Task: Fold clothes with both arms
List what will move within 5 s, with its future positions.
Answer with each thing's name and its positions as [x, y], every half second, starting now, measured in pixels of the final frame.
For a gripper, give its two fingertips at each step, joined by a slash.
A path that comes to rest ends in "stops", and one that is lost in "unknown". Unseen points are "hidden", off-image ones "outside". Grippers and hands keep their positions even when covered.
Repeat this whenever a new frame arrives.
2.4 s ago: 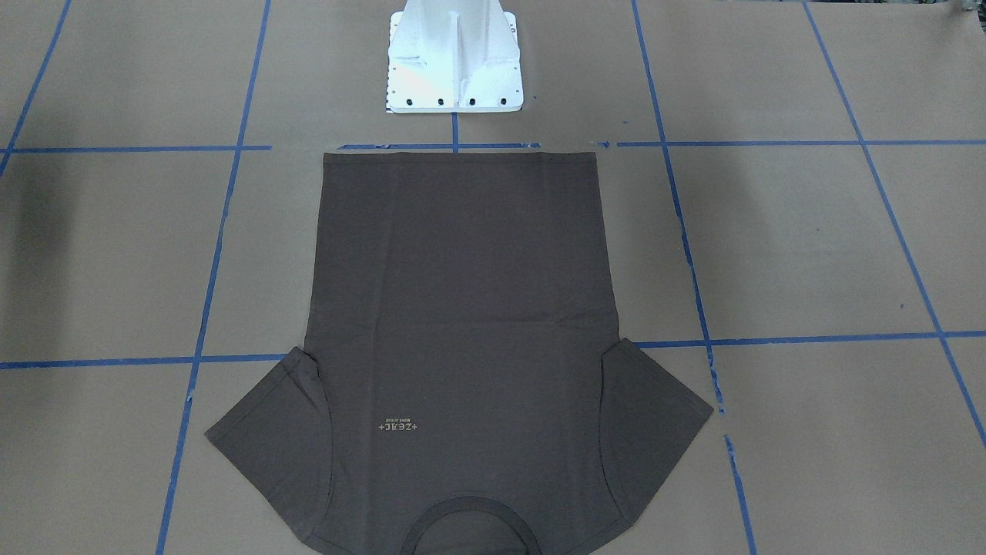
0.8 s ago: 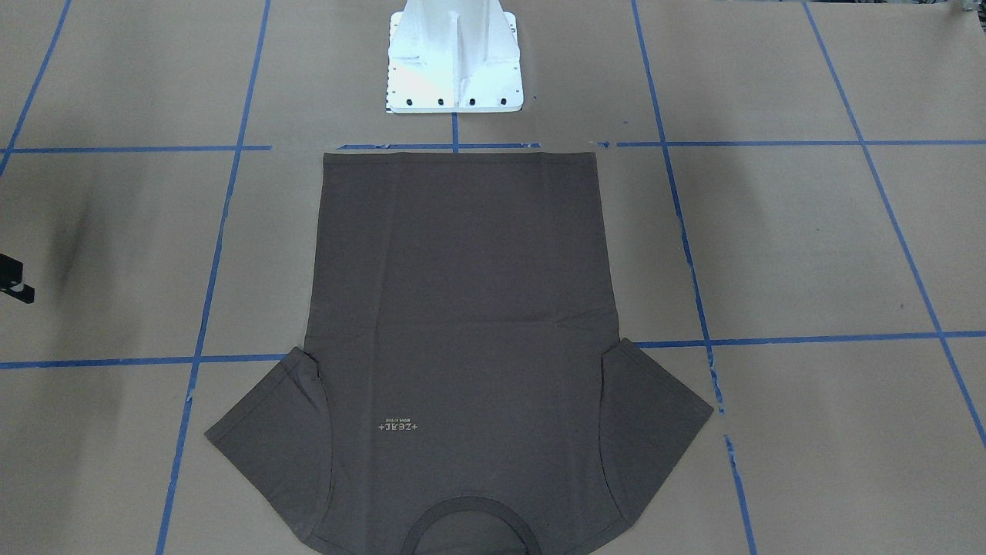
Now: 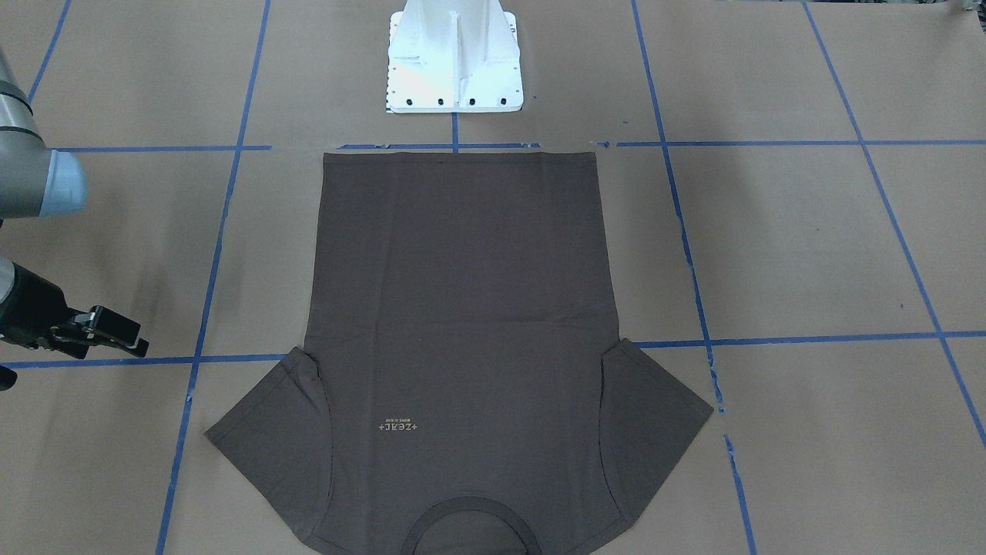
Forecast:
robot's left gripper: outside outside outside outside outside outside outside outside outside/[983, 173] outside/[982, 172] outside/[963, 171]
robot's right gripper: [144, 351]/[88, 353] [205, 366]/[149, 364] [242, 419]/[187, 412] [245, 433]/[195, 426] [233, 431]/[195, 425] [227, 435]/[197, 430] [217, 436]/[207, 434] [245, 430]/[244, 430] [318, 435]/[317, 435] [363, 442]/[363, 442] [398, 435]/[385, 432]

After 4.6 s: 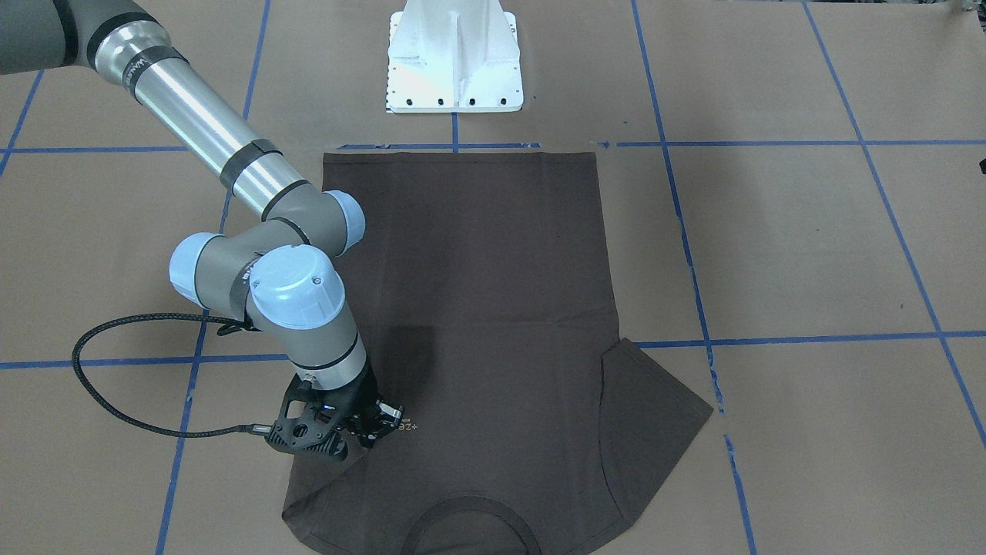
robot's left gripper: outside/[982, 171] outside/[955, 178] [902, 269]/[849, 242] [780, 330]/[726, 318] [744, 390]/[692, 390] [727, 409]/[686, 413] [717, 410]/[682, 413] [711, 408]/[679, 410] [708, 408]/[683, 410] [689, 410]/[688, 410] [645, 416]/[643, 416]
robot's right gripper: [370, 442]/[369, 442] [407, 432]/[385, 426] [406, 365]/[353, 360] [325, 299]/[274, 301] [234, 301]/[182, 306] [222, 295]/[170, 301] [221, 294]/[169, 300] stops

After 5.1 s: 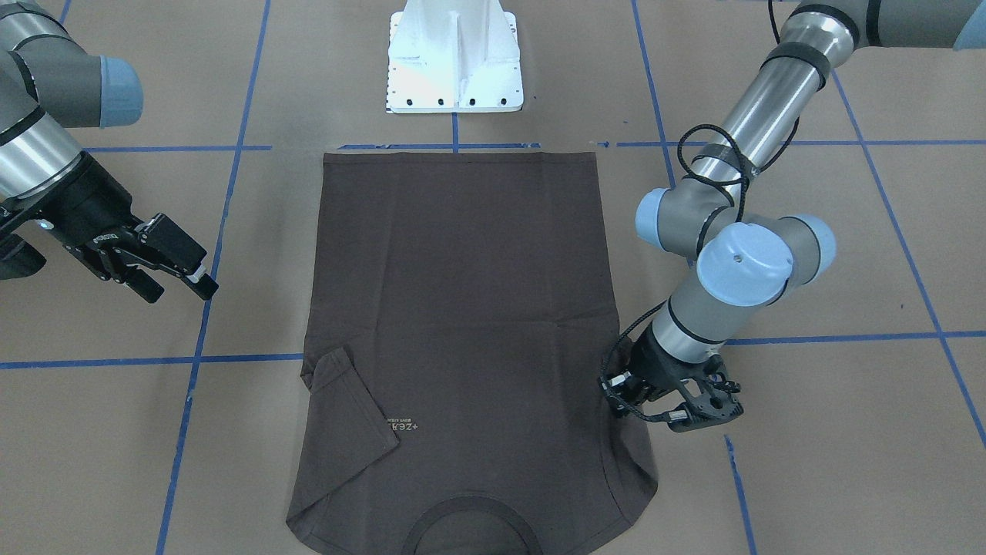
robot's left gripper: [621, 413]/[620, 413] [566, 405]/[564, 405] [557, 380]/[526, 384] [536, 295]/[499, 292] [532, 269]/[495, 264] [547, 270]/[512, 266] [552, 271]/[516, 268] stops
robot's right gripper: [212, 295]/[162, 298] [213, 296]/[163, 299] [236, 292]/[186, 295] [337, 222]/[294, 221] [402, 146]/[361, 139] [393, 133]/[356, 121] [378, 149]/[346, 133] [361, 160]/[331, 145] [350, 171]/[322, 156] [336, 173]/[320, 164] [324, 169]/[323, 168]

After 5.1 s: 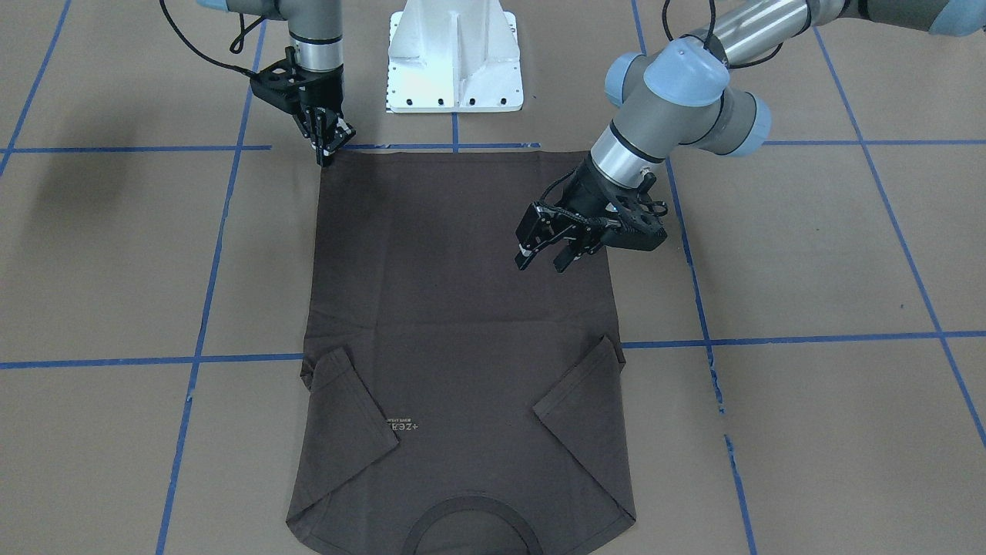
dark brown T-shirt: [464, 364] [463, 363] [462, 362] [462, 362] [462, 362] [462, 362] [462, 344] [461, 325] [463, 334] [468, 371] [468, 381]
robot's left gripper: [556, 270]/[521, 268] [582, 236]/[551, 236] [592, 181]/[564, 187] [592, 154]/[567, 162] [597, 153]/[574, 161] [583, 152]/[583, 152] [567, 109]/[566, 110] [566, 92]/[565, 92] [597, 225]/[596, 225] [641, 351]/[640, 352] [654, 413]/[653, 413]
robot's right gripper: [325, 166]/[324, 166] [329, 156]/[328, 155] [329, 153]/[328, 152] [329, 153]/[328, 152] [329, 153]/[328, 152] [328, 153]/[328, 153] [316, 135]/[316, 135] [309, 120]/[308, 120] [301, 249]/[300, 248] [307, 384]/[306, 383] [287, 438]/[286, 438]

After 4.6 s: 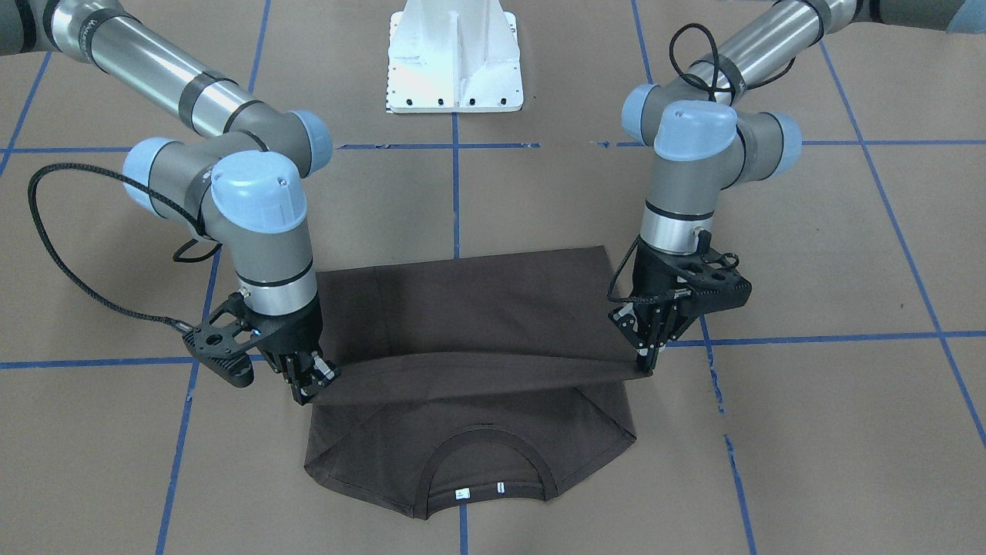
dark brown T-shirt: [468, 378] [468, 381] [468, 385] [468, 387] [468, 387] [468, 387] [449, 347] [407, 257] [384, 206] [382, 197] [382, 197]
robot's left gripper: [645, 367]/[644, 367] [653, 415]/[651, 416] [659, 413]/[627, 417] [665, 402]/[633, 405] [667, 400]/[635, 403] [672, 400]/[640, 403] [670, 398]/[638, 402] [648, 383]/[617, 384] [595, 305]/[564, 301] [564, 225]/[536, 223] [553, 215]/[526, 217]
robot's right gripper: [305, 399]/[304, 398] [285, 441]/[284, 441] [318, 431]/[284, 412] [322, 326]/[281, 307] [326, 304]/[292, 285] [323, 303]/[309, 296] [318, 268]/[317, 268] [319, 128]/[318, 128] [337, 43]/[330, 41] [328, 77]/[294, 65] [315, 114]/[279, 97]

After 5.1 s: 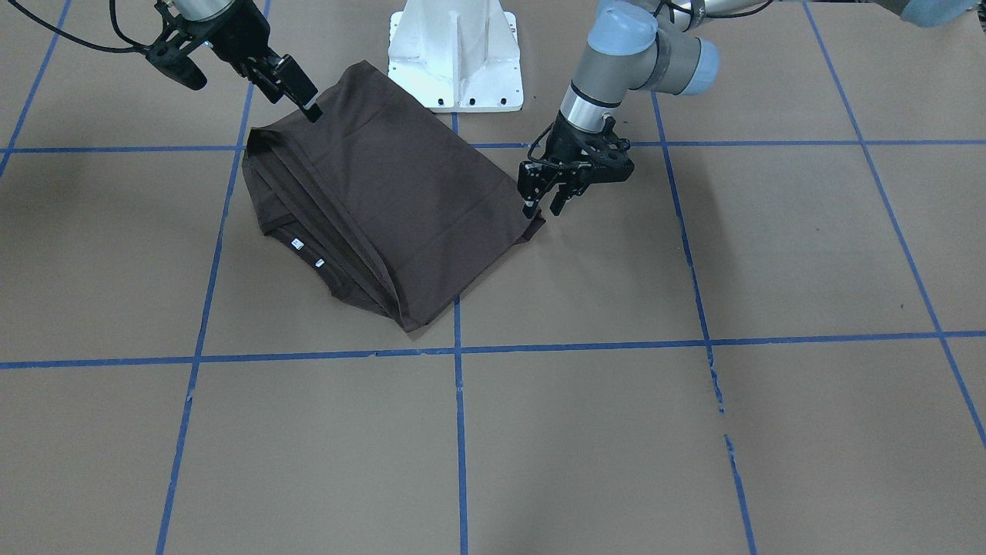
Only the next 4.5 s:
dark brown T-shirt: [382, 197] [394, 212] [422, 244] [450, 276] [475, 310] [487, 325] stops
robot's left gripper: [552, 215]/[526, 217] [544, 212]/[525, 214] [547, 224]/[546, 224] [585, 350]/[584, 350] [594, 424]/[584, 426] [608, 331]/[576, 329] [611, 322]/[580, 320] stops
robot's right gripper: [317, 120]/[281, 103] [319, 128]/[282, 111] [320, 128]/[283, 111] [326, 125]/[289, 109] [362, 151]/[325, 136] [400, 191]/[350, 181] [446, 201]/[393, 201] [443, 197]/[393, 202] [444, 197]/[396, 202] [417, 205]/[368, 211]

